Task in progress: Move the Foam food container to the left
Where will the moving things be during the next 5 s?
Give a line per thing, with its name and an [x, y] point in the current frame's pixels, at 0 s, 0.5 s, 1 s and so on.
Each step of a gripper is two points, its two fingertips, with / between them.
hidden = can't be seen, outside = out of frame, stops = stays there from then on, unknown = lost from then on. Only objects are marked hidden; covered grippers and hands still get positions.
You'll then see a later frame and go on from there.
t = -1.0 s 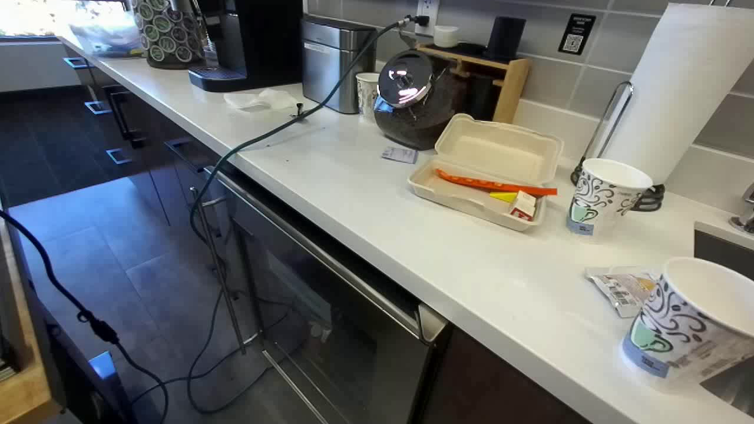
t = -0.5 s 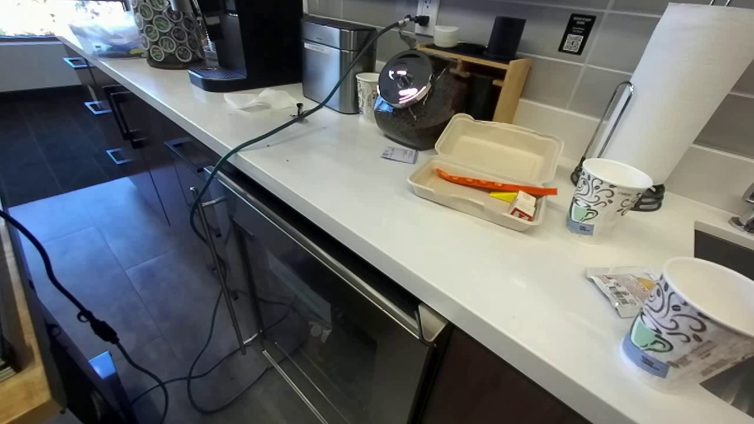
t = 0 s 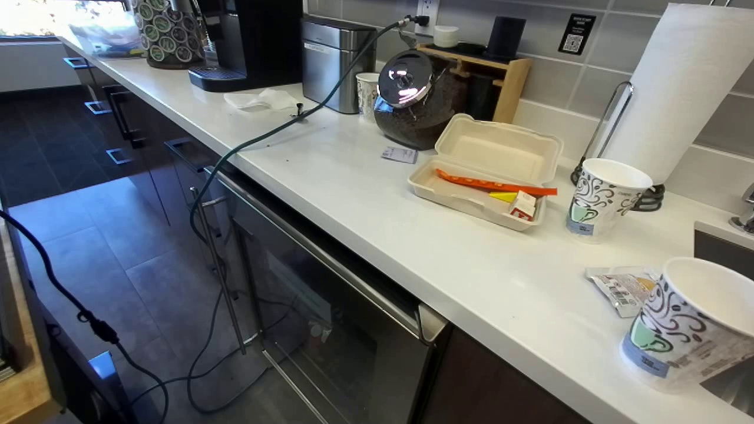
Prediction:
beige foam clamshell food container: [487, 172] [487, 172] [487, 172] [487, 172] [487, 172] [487, 172] [487, 172] [496, 173] [514, 169] [523, 154] [508, 147]
long orange wrapper: [494, 185] [494, 185] [494, 185] [494, 185] [494, 185] [494, 185] [494, 185] [500, 187] [515, 187] [518, 177] [495, 173]
gripper: [218, 40]/[202, 18] [247, 52]/[237, 41] [344, 86]/[318, 93] [390, 110]/[355, 119] [448, 100]/[403, 118] [451, 126]/[410, 136] [461, 149]/[420, 157] [473, 151]/[438, 161] [465, 161]/[454, 165] [464, 148]/[464, 149] [455, 120]/[454, 121]

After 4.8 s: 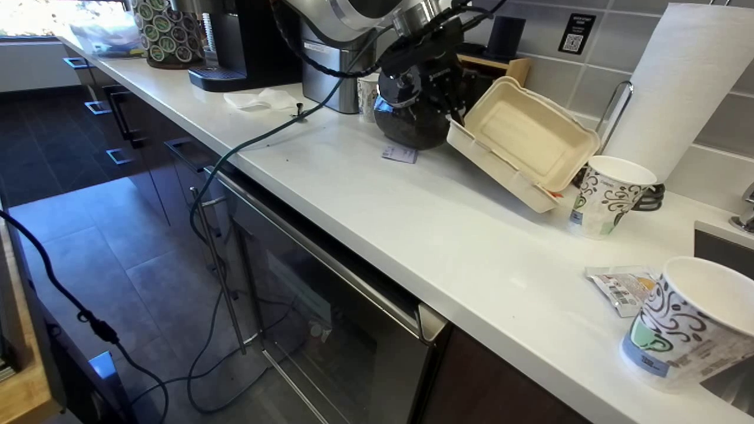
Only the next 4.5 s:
beige foam clamshell food container: [522, 144] [486, 153] [450, 158] [414, 138] [378, 119] [346, 104] [322, 100] [297, 95] [291, 99] [294, 107]
long orange wrapper: [511, 168] [470, 179] [430, 186] [398, 169] [366, 152] [335, 137] [306, 127] [278, 116] [273, 116] [280, 121]
gripper: [463, 127]/[462, 127] [436, 123]/[436, 123] [394, 136]/[394, 136] [340, 114]/[339, 114] [314, 107]/[314, 107] [314, 101]/[314, 101] [289, 106]/[289, 106] [256, 99]/[255, 99] [269, 93]/[261, 96] [286, 76]/[263, 87]

